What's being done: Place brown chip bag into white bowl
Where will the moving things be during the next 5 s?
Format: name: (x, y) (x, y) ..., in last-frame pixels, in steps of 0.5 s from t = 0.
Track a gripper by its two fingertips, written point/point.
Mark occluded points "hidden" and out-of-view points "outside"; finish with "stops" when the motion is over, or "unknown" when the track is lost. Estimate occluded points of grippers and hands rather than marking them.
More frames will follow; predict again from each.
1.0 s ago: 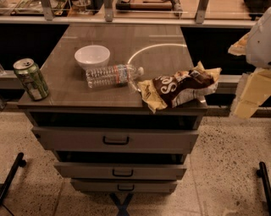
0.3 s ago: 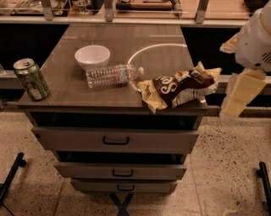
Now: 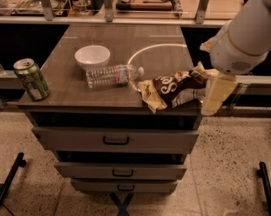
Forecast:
brown chip bag: (179, 88) (179, 88) (179, 88) (180, 86) (182, 85) (178, 65) (174, 43) (154, 28) (132, 23) (114, 29) (101, 31)
robot gripper: (207, 114)/(200, 48) (193, 108)/(186, 52) (183, 100)/(178, 70) (181, 92)/(178, 73) (180, 84)/(178, 76) (175, 64)/(174, 56) (171, 42)/(170, 34) (151, 26)/(151, 18) (130, 22)/(130, 14) (112, 26)/(111, 19) (100, 28)/(99, 21)

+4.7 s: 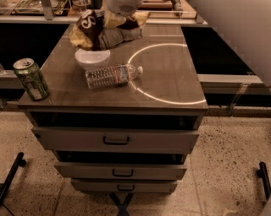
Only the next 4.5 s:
brown chip bag: (108, 31) (98, 31) (91, 33) (92, 34) (93, 36) (95, 38) (95, 40) stops
robot gripper: (106, 27)/(105, 20) (97, 28)/(96, 21) (90, 30)/(89, 23) (91, 32)/(89, 24) (93, 34)/(91, 26) (95, 35)/(93, 27) (96, 41)/(92, 26) (99, 50)/(89, 17) (103, 54)/(89, 9) (105, 53)/(91, 6)

